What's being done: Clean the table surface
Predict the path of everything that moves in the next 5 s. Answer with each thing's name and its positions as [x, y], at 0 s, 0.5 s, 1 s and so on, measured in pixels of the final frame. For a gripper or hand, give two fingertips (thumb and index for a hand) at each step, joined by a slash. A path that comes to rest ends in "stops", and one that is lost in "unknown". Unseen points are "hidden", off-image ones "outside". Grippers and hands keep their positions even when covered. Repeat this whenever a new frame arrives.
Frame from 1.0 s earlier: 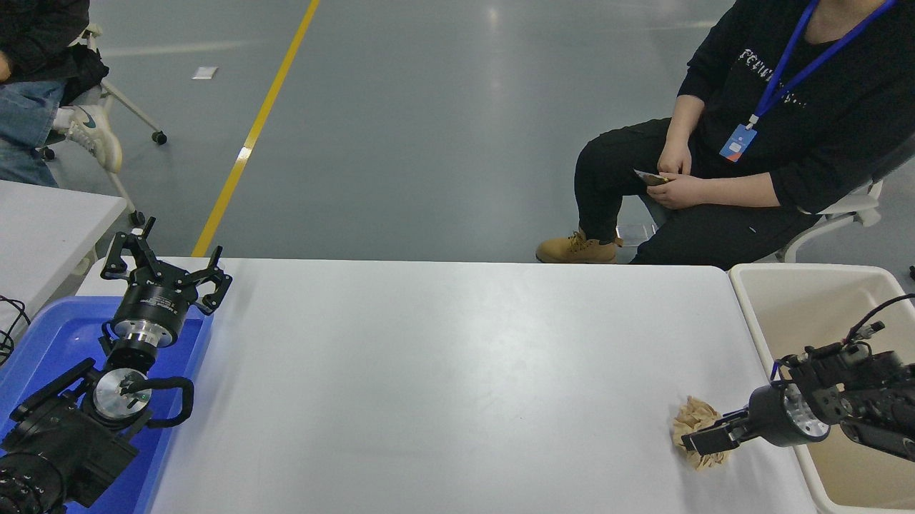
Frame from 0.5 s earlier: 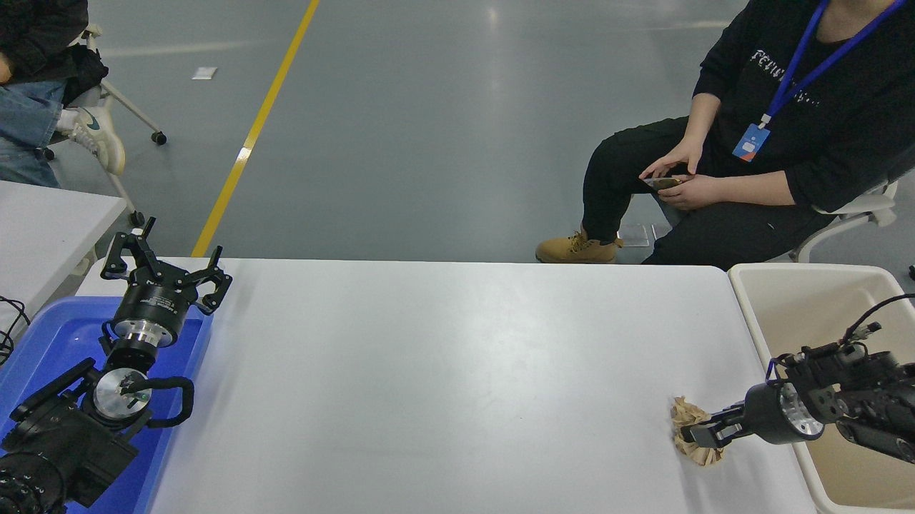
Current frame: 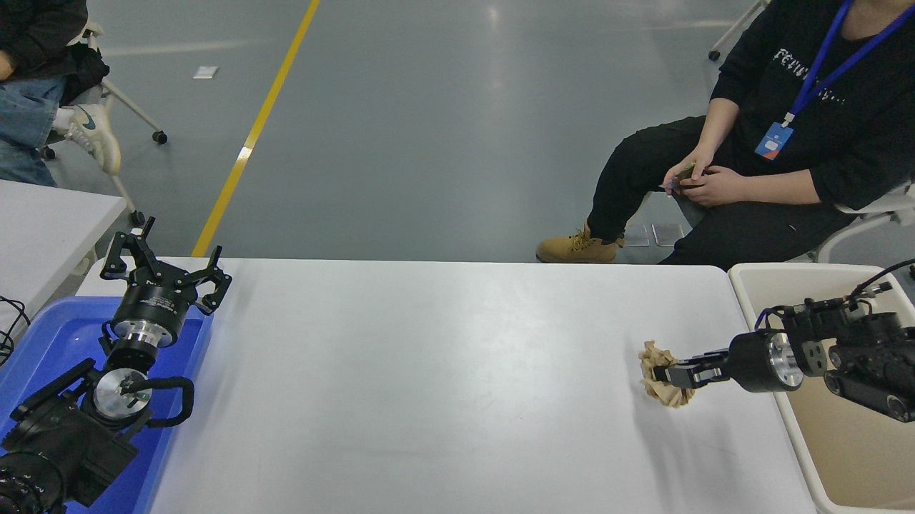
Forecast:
crumpled brown paper ball: [665, 376] [636, 260] [664, 162] [732, 158] [788, 169] [809, 181] [811, 208] [862, 282] [893, 349] [887, 379] [875, 393]
right gripper: [655, 376]/[662, 367] [631, 255]/[641, 260] [668, 154]/[675, 171] [745, 151]/[745, 169] [813, 167]/[800, 181] [835, 184]/[814, 193] [837, 212]/[814, 223] [887, 281]/[869, 293] [909, 336]/[901, 358] [887, 362]/[895, 378] [861, 367]/[880, 375]
left hand: [695, 178]/[666, 187] [689, 178]/[663, 184] [697, 158]/[678, 166] [692, 174]/[676, 185] [718, 174]/[704, 183] [735, 173]/[721, 183] [739, 173]/[726, 183] [752, 183]/[735, 194] [769, 182]/[752, 196] [789, 175]/[779, 189] [797, 161]/[794, 176]
right hand: [682, 181]/[681, 191] [682, 181]/[678, 190] [679, 187]/[672, 198] [686, 184]/[679, 199] [715, 179]/[711, 194] [730, 175]/[726, 193] [734, 171]/[727, 193] [743, 190]/[748, 212] [763, 195]/[769, 216] [788, 181]/[792, 201] [799, 161]/[801, 176]

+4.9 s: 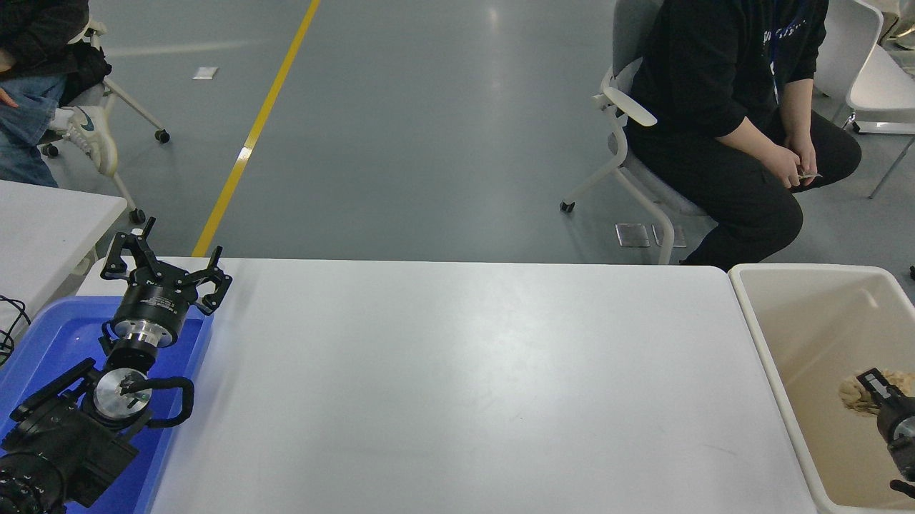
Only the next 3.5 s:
right gripper: [863, 374]/[884, 383] [852, 339]/[865, 343] outside outside [888, 61]/[819, 120] [830, 130]/[769, 175] [786, 194]/[732, 235] [758, 209]/[709, 249]
left hand: [801, 166]/[796, 181] [784, 143]/[785, 156] [709, 123]/[709, 133] [622, 105]/[622, 117] [515, 80]/[519, 94] [446, 63]/[450, 76] [388, 48]/[394, 63] [354, 38]/[359, 52]
right hand: [803, 167]/[805, 183] [781, 135]/[787, 147] [706, 113]/[712, 126] [621, 98]/[628, 110] [516, 76]/[523, 89] [450, 60]/[458, 73] [395, 46]/[402, 60] [361, 35]/[369, 49]

